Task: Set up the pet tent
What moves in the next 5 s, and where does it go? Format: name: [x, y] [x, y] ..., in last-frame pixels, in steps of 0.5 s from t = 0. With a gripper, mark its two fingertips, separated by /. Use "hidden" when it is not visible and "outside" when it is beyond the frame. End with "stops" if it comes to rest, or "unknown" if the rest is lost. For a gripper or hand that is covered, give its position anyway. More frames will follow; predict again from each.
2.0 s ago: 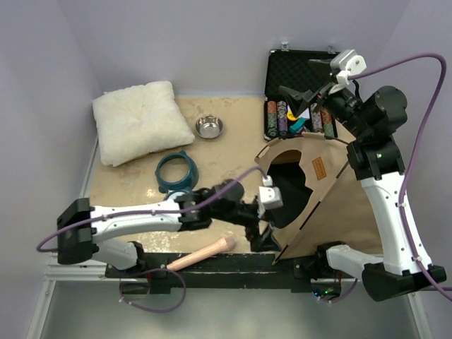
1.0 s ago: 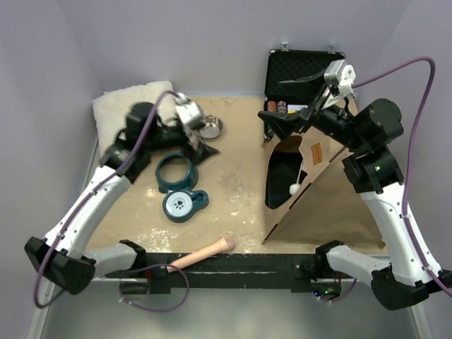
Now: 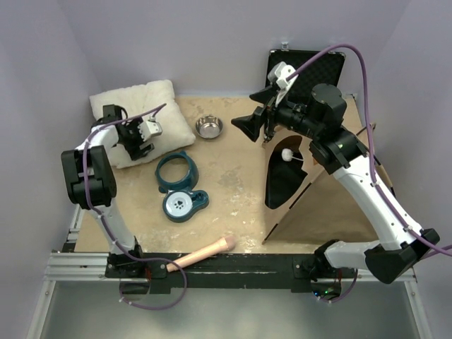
white fluffy cushion: [140, 123] [153, 113] [193, 120] [210, 144] [224, 165] [231, 172] [240, 176] [249, 176] [259, 175] [269, 175] [272, 180]
robot's left gripper: [139, 137]/[146, 155] [119, 95]/[119, 95] [157, 127]/[157, 127] [195, 155]/[195, 155] [209, 159]/[209, 159] [217, 168]/[217, 169] [227, 166]/[227, 166] [240, 163]/[240, 163] [250, 176]/[250, 176] [266, 169]/[266, 169] [281, 186]/[282, 187]
robot's right gripper: [233, 120]/[250, 96] [237, 115]/[257, 92] [284, 73]/[321, 55] [307, 119]/[337, 100] [302, 129]/[327, 112] [324, 125]/[349, 108] [325, 129]/[341, 115] [327, 127]/[327, 127] [325, 130]/[326, 130] stops

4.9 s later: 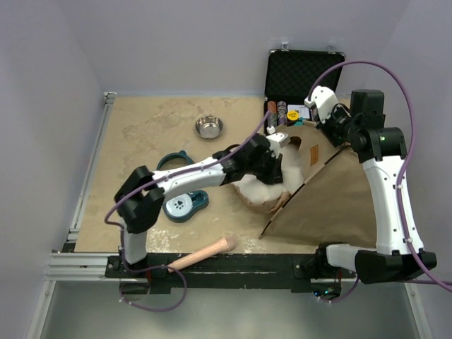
white fluffy cushion: [273, 179] [266, 184] [267, 183] [274, 181] [278, 178] [279, 178] [283, 176] [291, 174] stops
robot's left gripper: [283, 179]/[283, 179] [259, 160]/[267, 183] [221, 179]/[241, 180] [264, 171]/[264, 171] [284, 167]/[286, 168] [243, 151]/[249, 174] [270, 202]/[270, 202] [299, 204]/[299, 208] [263, 156]/[269, 178] [214, 112]/[226, 132] [210, 124]/[214, 144]
robot's right gripper: [324, 130]/[324, 130] [323, 134]/[324, 134] [323, 133]/[323, 133] [322, 131]/[322, 131] [320, 131]/[321, 131] [320, 130]/[320, 130] [320, 129]/[320, 129] [318, 127]/[318, 127] [316, 128]/[318, 126] [304, 130]/[325, 107] [309, 122]/[335, 99]

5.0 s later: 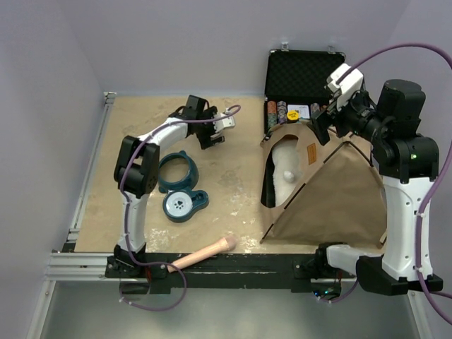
steel bowl: hidden hidden [186, 117] hidden [178, 166] [178, 166] [178, 163] [177, 160] hidden [156, 133] [156, 133]
teal pet feeder stand: [180, 187] [180, 187] [180, 187] [181, 187] [183, 186] [184, 184] [183, 183] [181, 173] [174, 143] [170, 139] [170, 139]
robot's left gripper: [210, 124]/[214, 144] [213, 137]/[213, 137] [197, 130]/[197, 130] [181, 178]/[181, 178] [184, 177]/[184, 177] [182, 158]/[189, 173] [207, 178]/[204, 198] [209, 179]/[210, 193] [195, 129]/[206, 135] [182, 103]/[201, 112] [134, 95]/[162, 106]
robot's right gripper: [309, 122]/[335, 99] [308, 126]/[333, 104] [300, 132]/[323, 107] [295, 139]/[315, 112] [297, 141]/[318, 113] [298, 142]/[320, 114] [299, 143]/[321, 116] [300, 147]/[323, 121] [302, 148]/[326, 122] [304, 145]/[328, 120] [287, 116]/[310, 95]

